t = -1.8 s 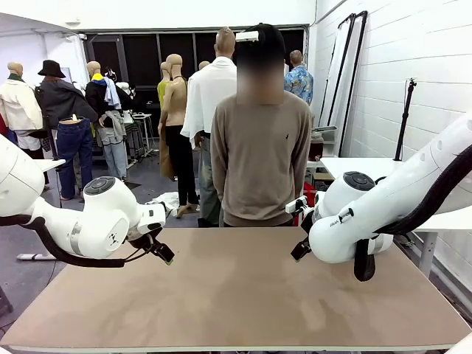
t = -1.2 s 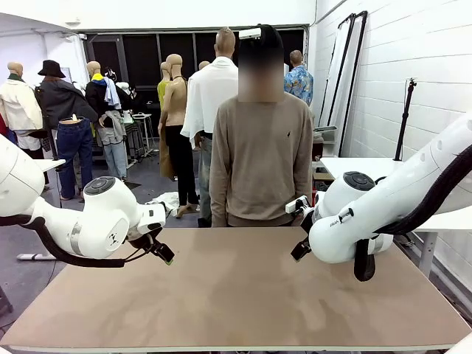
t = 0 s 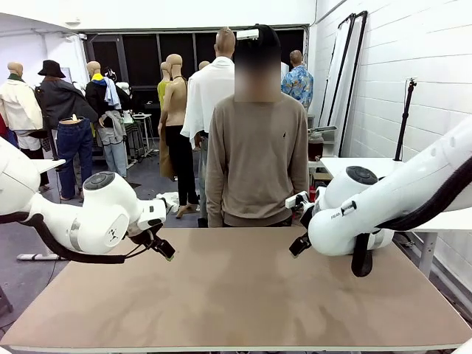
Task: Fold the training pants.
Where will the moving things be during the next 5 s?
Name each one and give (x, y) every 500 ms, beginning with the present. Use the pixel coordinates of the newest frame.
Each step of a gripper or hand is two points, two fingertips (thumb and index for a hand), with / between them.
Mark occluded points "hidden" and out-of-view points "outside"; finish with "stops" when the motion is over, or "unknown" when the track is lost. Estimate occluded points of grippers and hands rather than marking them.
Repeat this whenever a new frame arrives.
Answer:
gray training pants: hidden (354, 223) (355, 221) (355, 221) (355, 221) (355, 221) (355, 221) (355, 218) (354, 212) (353, 201) (350, 146)
hand on the left: outside outside outside outside outside (247, 224)/(243, 230) (275, 202)/(268, 207) (270, 197)/(263, 203) (287, 181)/(285, 189) (322, 185)/(319, 192) (323, 182)/(322, 187)
hand on the right: outside outside outside (297, 231)/(302, 236) (302, 224)/(308, 230) (316, 164)/(319, 170) (331, 189)/(339, 195) (341, 184)/(350, 189) (339, 170)/(346, 177) (347, 156)/(354, 161) (363, 53)/(368, 49)
robot's left gripper: (170, 258)/(151, 247) (166, 236)/(146, 224) (165, 221)/(145, 209) (164, 212)/(146, 201) (161, 209)/(143, 199) (157, 202)/(138, 192) stops
robot's right gripper: (313, 243)/(293, 255) (326, 218)/(306, 228) (344, 202)/(324, 213) (349, 197)/(330, 209) (350, 195)/(331, 206) stops

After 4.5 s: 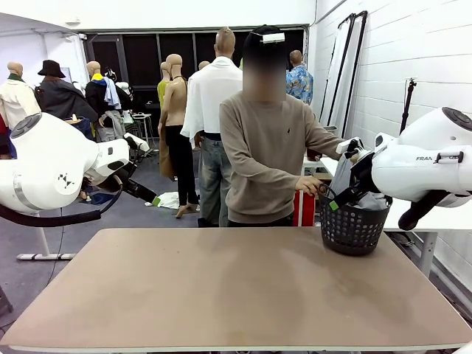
gray training pants: (353, 201) (350, 146) (339, 104) (323, 59) (265, 58) (228, 142) (241, 183) (250, 201) (254, 221) (251, 233) (250, 233)
hand on the left: (322, 185)/(319, 192) (323, 182)/(322, 187) (331, 125)/(336, 132) (313, 6)/(313, 1) (222, 3)/(219, 0) (216, 100)/(212, 96) (236, 156)/(233, 159) (239, 164)/(235, 170) (235, 170)/(231, 176) (229, 177)/(224, 182) (230, 175)/(225, 180)
hand on the right: (347, 156)/(354, 161) (363, 53)/(368, 49) (355, 2)/(358, 0) outside (316, 1)/(319, 0) (272, 91)/(270, 97) (264, 135)/(261, 142) (266, 145)/(262, 151) (269, 159)/(265, 164) (266, 175)/(269, 182) (271, 182)/(277, 190)

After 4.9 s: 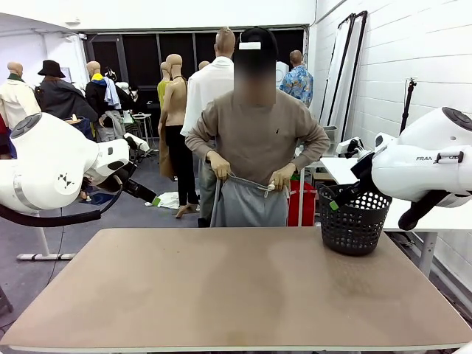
gray training pants: (250, 232) (251, 236) (252, 206) (253, 163) (251, 169) (254, 175) (253, 180) (253, 185) (246, 189) (237, 191) (241, 193)
hand on the left: (230, 173)/(225, 178) (230, 183)/(225, 189) (221, 135)/(217, 143) (206, 65)/(203, 77) (202, 69)/(197, 79) (211, 73)/(203, 80) (213, 81)/(206, 90) (215, 88)/(209, 100) (221, 93)/(216, 104) (229, 95)/(226, 104) (226, 105)/(220, 114)
hand on the right: (270, 181)/(276, 188) (276, 189)/(280, 197) (287, 137)/(291, 147) (300, 66)/(304, 78) (305, 82)/(311, 92) (314, 91)/(326, 102) (309, 103)/(316, 113) (304, 114)/(306, 124) (289, 135)/(287, 146) (266, 163)/(262, 175) (267, 146)/(265, 157)

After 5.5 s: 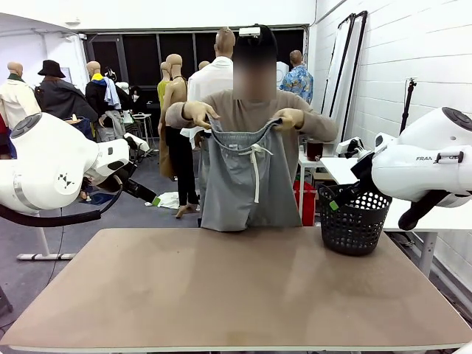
gray training pants: (249, 195) (250, 191) (253, 187) (253, 184) (244, 182) (239, 181) (236, 180) (233, 180) (232, 180) (232, 183) (232, 185)
hand on the left: (219, 117)/(209, 128) (237, 113)/(232, 123) (245, 119)/(240, 126) (240, 119)/(233, 124) (242, 101)/(234, 107) (241, 101)/(233, 107) (238, 100)/(232, 106) (235, 99)/(231, 105) (232, 101)/(229, 107) (229, 107)/(227, 114) (227, 113)/(225, 121)
hand on the right: (274, 117)/(275, 128) (268, 117)/(265, 127) (267, 116)/(262, 124) (268, 110)/(262, 118) (260, 117)/(254, 124) (259, 140)/(253, 146) (262, 155)/(258, 163) (264, 171)/(263, 180) (262, 170)/(262, 181) (253, 145)/(254, 157) (244, 120)/(246, 133)

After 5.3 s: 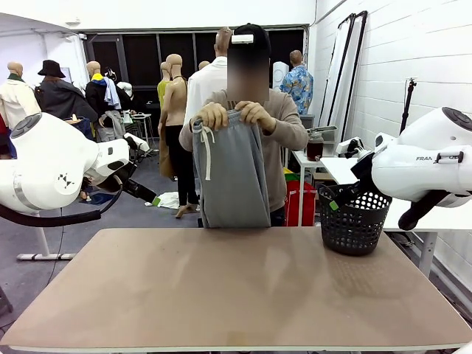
gray training pants: (232, 187) (234, 183) (236, 176) (239, 171) (240, 178) (241, 185) (242, 190) stops
hand on the left: (225, 117)/(224, 125) (240, 107)/(241, 116) (242, 92)/(242, 102) (246, 85)/(246, 96) (245, 98)/(246, 108) (245, 110)/(246, 120) (244, 118)/(245, 128) stops
hand on the right: (239, 105)/(241, 119) (278, 127)/(277, 135) (300, 178)/(302, 186) (310, 204)/(314, 212) (310, 209)/(314, 216) (311, 214)/(314, 220) (310, 218)/(313, 223) (307, 219)/(311, 225) (305, 221)/(309, 226) stops
robot's left gripper: (157, 202)/(138, 192) (157, 202)/(138, 192) (157, 202)/(138, 192) (157, 202)/(138, 192) (157, 202)/(138, 192) (157, 202)/(138, 192) (156, 204)/(138, 193) (145, 207)/(136, 189) (143, 206)/(143, 186) (150, 202)/(149, 183) (153, 204)/(152, 184)
robot's right gripper: (352, 196)/(333, 206) (352, 196)/(333, 206) (352, 196)/(333, 206) (352, 196)/(333, 206) (352, 196)/(333, 206) (352, 196)/(333, 206) (352, 196)/(333, 208) (344, 189)/(333, 207) (324, 189)/(320, 209) (319, 188)/(315, 206) (320, 187)/(316, 205)

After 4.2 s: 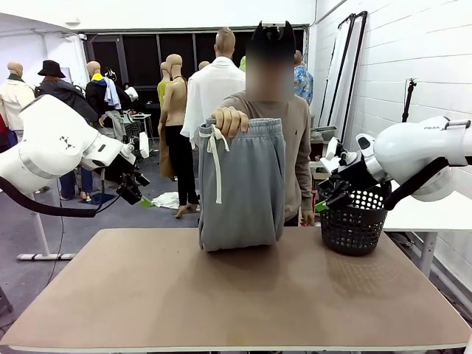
robot's left gripper: (149, 204)/(148, 184) (151, 203)/(150, 184) (157, 203)/(156, 184) (173, 203)/(174, 182) (186, 200)/(185, 179) (187, 205)/(188, 185) (193, 196)/(191, 178) (200, 192)/(199, 174) (206, 184)/(204, 166) (209, 179)/(208, 161) (211, 172)/(211, 154)
robot's right gripper: (320, 189)/(316, 207) (320, 188)/(315, 206) (315, 185)/(311, 203) (299, 182)/(296, 199) (292, 180)/(290, 195) (294, 177)/(293, 193) (291, 169)/(289, 185) (288, 167)/(288, 182) (288, 162)/(288, 177) (285, 152)/(284, 168) (280, 150)/(279, 166)

